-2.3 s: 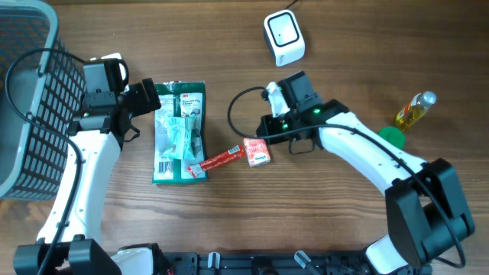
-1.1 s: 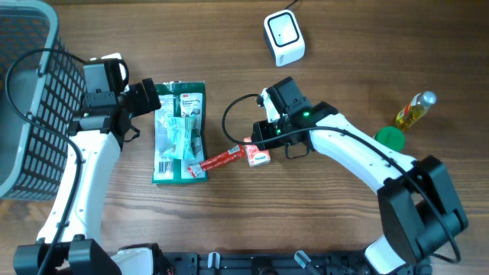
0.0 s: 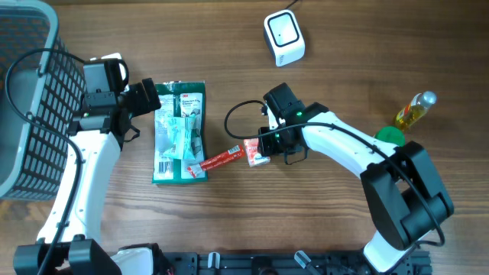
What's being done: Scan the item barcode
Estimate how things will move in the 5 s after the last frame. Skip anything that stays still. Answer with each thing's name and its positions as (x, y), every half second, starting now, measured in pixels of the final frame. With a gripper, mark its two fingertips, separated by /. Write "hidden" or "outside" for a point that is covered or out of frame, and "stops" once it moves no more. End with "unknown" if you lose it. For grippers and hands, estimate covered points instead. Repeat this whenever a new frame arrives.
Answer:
small red tissue pack: (257, 151) (258, 152) (270, 140) (273, 137) (273, 137) (276, 140) (286, 125) (297, 63) (292, 32) hidden hidden
robot's right gripper: (259, 150)/(271, 149) (262, 151)/(263, 151) (280, 136)/(280, 136) (279, 135)/(279, 135) (280, 136)/(280, 136) (282, 139)/(283, 139) (291, 130)/(292, 130) (306, 59)/(306, 58) (300, 28)/(301, 28) (295, 26)/(295, 25) (292, 18)/(293, 18)

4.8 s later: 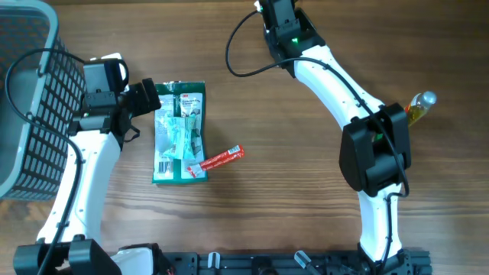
small red tissue pack: hidden hidden hidden (335, 124) (343, 138) (350, 138) stops
long red stick sachet: (216, 161) (216, 161) (216, 161) (216, 161) (216, 161) (216, 161) (216, 161) (216, 161) (216, 161) (216, 161) (226, 151)
robot's right gripper: (294, 23)/(295, 22) (288, 20)/(288, 20) (314, 31)/(315, 31) (335, 123)/(337, 122) (341, 131)/(349, 130) (299, 109)/(329, 106) (231, 138)/(256, 127) (203, 148)/(229, 135) (212, 136)/(213, 136) (222, 159)/(222, 159) (230, 150)/(231, 150)

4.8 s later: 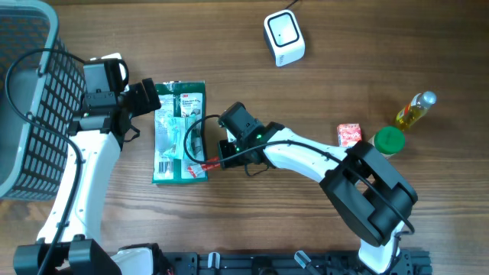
long red stick sachet: (216, 161) (241, 135) hidden (240, 134) (244, 134) (251, 136) (259, 138) (264, 140) stops
robot's right gripper: (223, 158)/(224, 158) (241, 129)/(245, 129) (214, 153)/(218, 152) (217, 154)/(222, 153) (210, 135)/(215, 134) (220, 145)/(226, 144) (251, 159)/(260, 157) (270, 148)/(280, 146) (271, 155)/(281, 153) (271, 156)/(281, 154) (265, 159)/(274, 156)

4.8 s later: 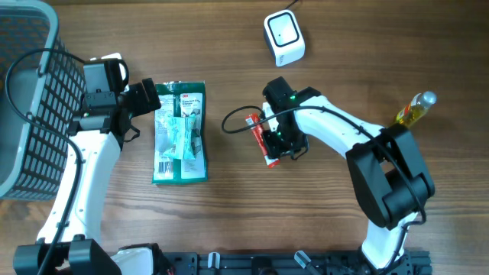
long red stick sachet: (262, 141) (263, 141) (255, 145) (257, 108) (277, 49) (293, 22) (297, 34) (300, 36) (313, 54) (340, 102) (353, 126)
robot's right gripper: (269, 157)/(278, 154) (270, 158)/(271, 158) (273, 150)/(273, 150) (267, 135)/(268, 135) (299, 37)/(300, 37) (314, 36)/(314, 36) (312, 46)/(312, 45) (314, 48)/(314, 47) (335, 51)/(335, 50) (344, 127)/(345, 127) (348, 142)/(366, 141)

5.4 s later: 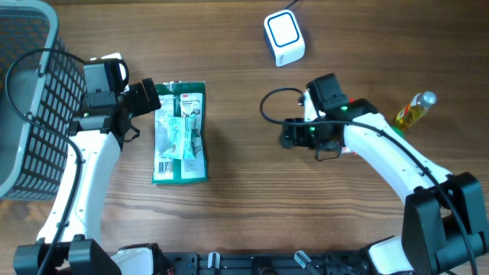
light teal wipes packet: (180, 137) (180, 137) (180, 137) (180, 137) (180, 137) (178, 135) (199, 136) (237, 141) (252, 143) stops
robot's left gripper: (112, 99)/(150, 90) (112, 99)/(150, 90) (111, 92)/(149, 82) (154, 129)/(184, 119) (166, 144)/(181, 140) (178, 145)/(178, 145) (198, 124)/(198, 124) (243, 148)/(246, 148) (234, 139)/(237, 139) (236, 153)/(237, 153) (239, 148)/(239, 148)
robot's right gripper: (279, 140)/(308, 142) (224, 154)/(254, 147) (228, 158)/(257, 151) (228, 155)/(258, 148) (228, 155)/(258, 148) (228, 155)/(258, 148) (249, 134)/(279, 133) (290, 123)/(297, 124) (280, 120)/(281, 120) (254, 135)/(254, 135) (254, 137)/(254, 137)

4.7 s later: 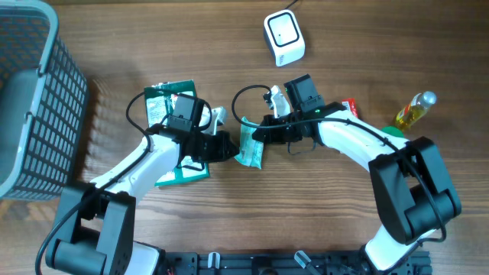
robot's left gripper: (236, 152)/(237, 151) (245, 150)/(245, 150) (243, 153)/(243, 153) (221, 142)/(221, 142) (239, 146)/(239, 146) (249, 158)/(251, 158) (231, 141)/(233, 140) (236, 137)/(239, 136) (236, 138)/(239, 137) (233, 133)/(235, 133) (203, 115)/(204, 115)
robot's right gripper: (254, 137)/(254, 137) (252, 134)/(253, 134) (256, 135)/(256, 135) (260, 136)/(260, 136) (252, 115)/(257, 115) (264, 129)/(269, 130) (268, 147)/(282, 149) (258, 138)/(279, 140) (257, 137)/(269, 142) stops

